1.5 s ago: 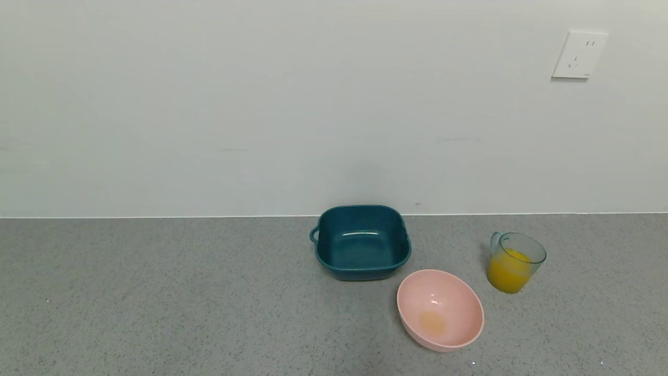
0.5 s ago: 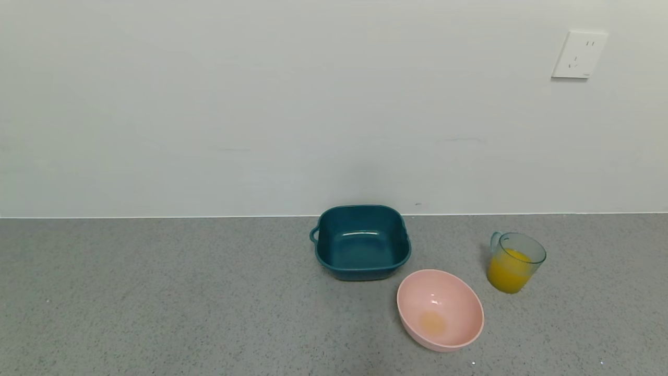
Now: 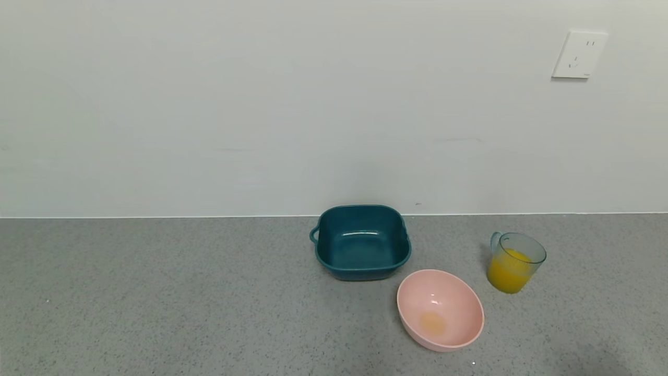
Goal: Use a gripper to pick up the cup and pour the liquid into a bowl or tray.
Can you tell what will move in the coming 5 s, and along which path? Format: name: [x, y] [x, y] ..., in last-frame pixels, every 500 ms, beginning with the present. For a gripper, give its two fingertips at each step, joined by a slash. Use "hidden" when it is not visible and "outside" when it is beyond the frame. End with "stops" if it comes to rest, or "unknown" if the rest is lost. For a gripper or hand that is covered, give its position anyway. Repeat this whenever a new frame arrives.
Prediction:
robot's right gripper: outside [616, 269]/outside [566, 283]/[623, 278] [534, 290]/[584, 287] [509, 286]/[556, 286] [500, 295]/[545, 296] [497, 286]/[541, 287] [494, 274]/[537, 276] [494, 268]/[537, 271] [491, 266]/[533, 268] [491, 262]/[533, 265]

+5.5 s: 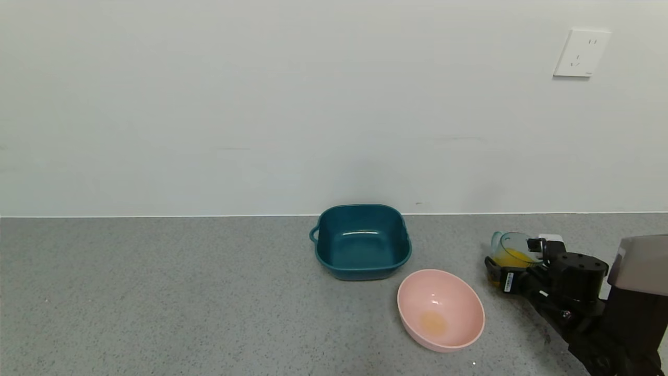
translucent blue cup: [515, 262] [515, 262] [516, 261] [516, 261] [517, 261] [519, 256] [522, 249] [525, 243] [526, 241] [523, 241] [518, 242]
robot's right gripper: [490, 260]/[532, 263] [490, 260]/[531, 263] [494, 261]/[527, 264] [494, 262]/[527, 264] [494, 262]/[527, 264] [495, 256]/[529, 258] [500, 250]/[535, 250] [503, 245]/[539, 243] [503, 245]/[540, 239] [500, 251]/[536, 240] [500, 250]/[536, 235]

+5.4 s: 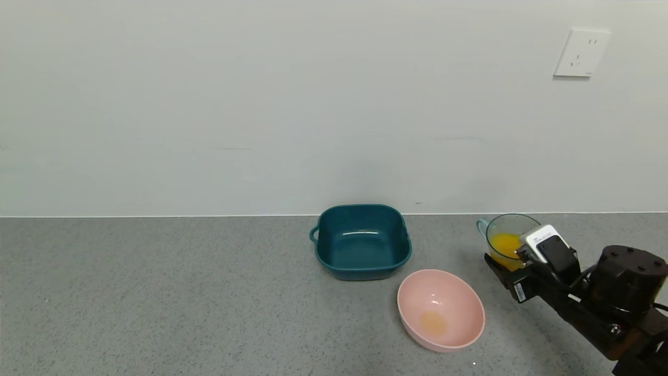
translucent blue cup: [514, 242] [511, 244] [508, 246] [504, 248] [500, 250] [497, 253] [493, 256] [490, 257] [488, 254] stops
robot's right gripper: [492, 256]/[526, 237] [491, 259]/[524, 237] [490, 261]/[522, 237] [487, 263]/[518, 238] [485, 266]/[514, 240] [483, 270]/[510, 242] [481, 272]/[506, 242] [479, 273]/[501, 243] [479, 266]/[498, 235] stops

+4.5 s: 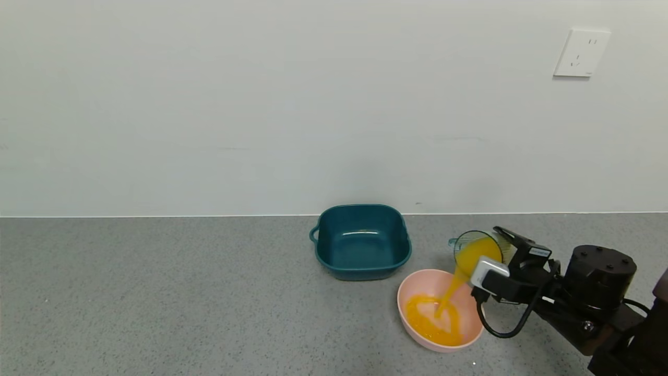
robot's right gripper: [480, 264]/[497, 231] [480, 263]/[495, 231] [483, 262]/[497, 229] [478, 265]/[489, 231] [477, 263]/[486, 230] [478, 260]/[484, 227] [477, 259]/[480, 226] [477, 260]/[477, 228] stops

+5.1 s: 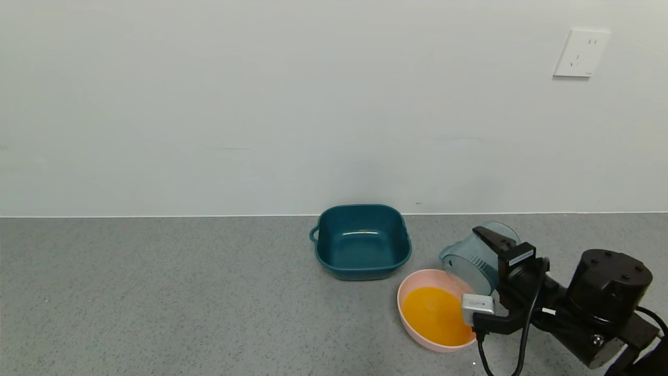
translucent blue cup: [481, 257] [482, 255] [486, 249] [498, 238] [509, 230] [516, 221] [513, 223] [505, 229] [501, 233] [498, 235] [497, 237]
robot's right gripper: [481, 262]/[478, 232] [480, 262]/[487, 229] [478, 259]/[497, 225] [483, 254]/[517, 229] [485, 242]/[524, 229] [492, 227]/[531, 223] [490, 226]/[525, 227] [485, 229]/[519, 230] [482, 233]/[514, 234] [478, 235]/[509, 237] [477, 237]/[508, 239]

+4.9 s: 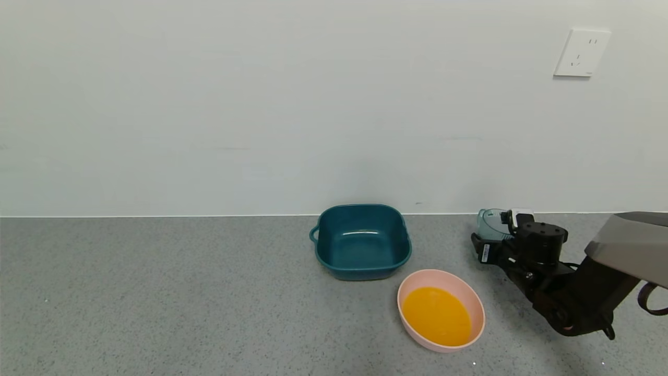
robot's right gripper: [478, 236]/[509, 238] [476, 240]/[506, 241] [474, 240]/[507, 242] [473, 242]/[511, 244] [480, 249]/[520, 249] [507, 247]/[555, 246] [596, 262]/[660, 257] outside outside outside outside

